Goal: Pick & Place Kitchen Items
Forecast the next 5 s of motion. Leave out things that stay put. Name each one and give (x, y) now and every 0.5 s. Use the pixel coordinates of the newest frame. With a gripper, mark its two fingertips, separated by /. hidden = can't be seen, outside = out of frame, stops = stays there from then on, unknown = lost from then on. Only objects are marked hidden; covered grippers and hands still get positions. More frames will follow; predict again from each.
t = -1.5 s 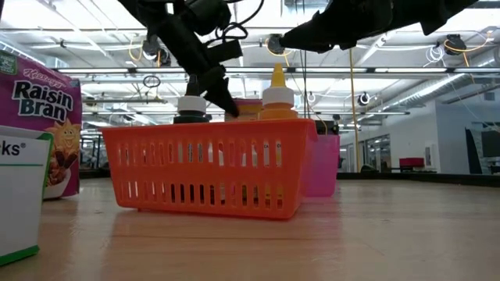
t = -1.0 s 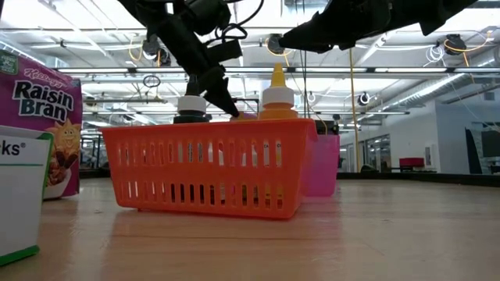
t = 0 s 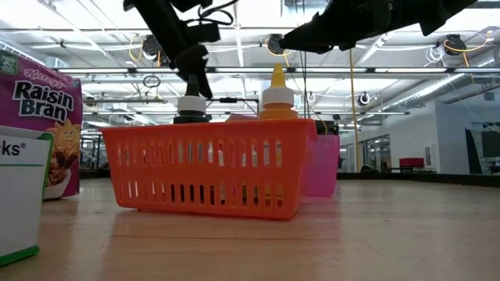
robot's left gripper: (207, 96)/(211, 98) (163, 113)/(171, 115) (131, 143)/(138, 147) (111, 166)/(109, 170) (124, 170)/(120, 174) (132, 173)/(127, 178) (131, 174)/(127, 178) (130, 180)/(129, 180) (126, 181)/(125, 183) (125, 166)/(125, 168) (111, 159)/(111, 160)

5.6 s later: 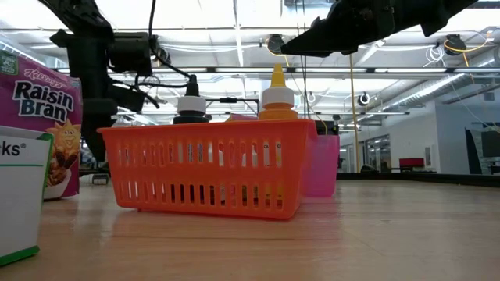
small dark bottle with white cap and label: (95, 180) (95, 180) (97, 180) (141, 134) (185, 88) (229, 42) (249, 62) (217, 41) (200, 55) (180, 102) (180, 105)
robot's left gripper: (101, 161)/(102, 163) (84, 184)/(82, 188) (83, 190)/(83, 190) (100, 165)/(100, 166) (164, 110)/(164, 109) (227, 52)/(227, 49) (244, 71)/(244, 69) (210, 53)/(209, 49) (188, 58)/(188, 53) (166, 120)/(165, 114) (166, 121)/(165, 114)
robot's right gripper: (288, 46)/(282, 50) (288, 46)/(282, 50) (288, 46)/(282, 50) (288, 46)/(282, 50) (286, 41)/(280, 44) (268, 36)/(264, 35) (268, 43)/(265, 42) (267, 50)/(265, 49) stops

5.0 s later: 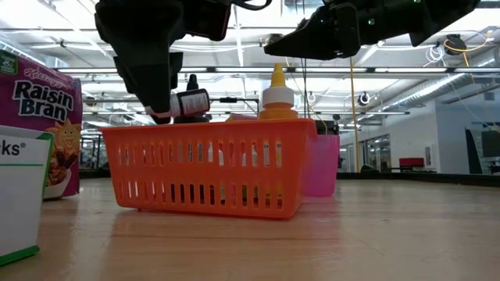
small dark bottle with white cap and label: (180, 105) (181, 105) (212, 194) stops
robot's left gripper: (166, 121)/(165, 114) (166, 121)/(165, 113) (169, 124)/(166, 110) (185, 64)/(185, 52) (173, 70)/(177, 67) (159, 97)/(164, 98) (154, 117)/(158, 118) (143, 147)/(148, 148) (141, 156)/(146, 156) (141, 162)/(145, 162) (142, 177)/(146, 177)

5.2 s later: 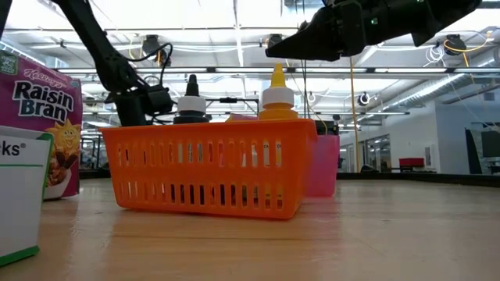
small black bottle with white cap: hidden hidden hidden hidden hidden (172, 30) (175, 40) (181, 58) (178, 157) (176, 192) (175, 193)
robot's left gripper: (149, 179)/(153, 180) (147, 180)/(149, 180) (141, 159)/(143, 159) (157, 125)/(158, 124) (162, 107)/(162, 106) (173, 49)/(172, 45) (174, 47)/(170, 41) (178, 72)/(174, 66) (185, 78)/(174, 57) (201, 47)/(195, 26) (188, 55)/(193, 49)

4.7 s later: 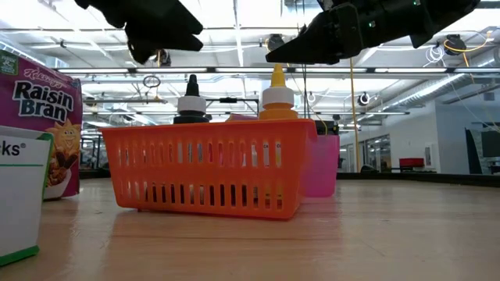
robot's left gripper: (203, 43)/(202, 28) (177, 75)/(184, 71) (156, 111)/(165, 110) (155, 126)/(165, 123) (156, 156)/(166, 154) (159, 171)/(170, 168) (154, 171)/(170, 168) (151, 179)/(166, 177) (148, 187)/(160, 187) (153, 178)/(157, 178) (171, 138)/(174, 137)

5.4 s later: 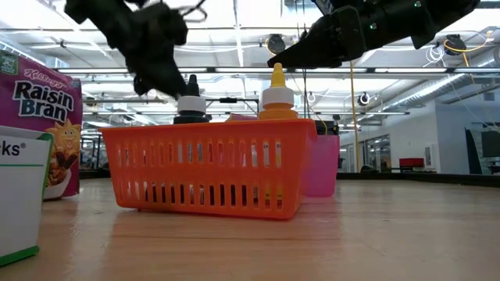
small dark red bottle with white nozzle: (186, 97) (192, 33) (207, 27) (221, 53) (238, 130) (247, 171) (251, 191) (252, 197) stops
robot's left gripper: (189, 97)/(190, 95) (190, 21)/(188, 15) (210, 38)/(207, 29) (227, 63)/(223, 53) (232, 72)/(229, 61) (235, 70)/(228, 48) (193, 36)/(190, 5) (127, 49)/(128, 19) (65, 56)/(75, 34) (15, 79)/(29, 64) (16, 83)/(31, 69)

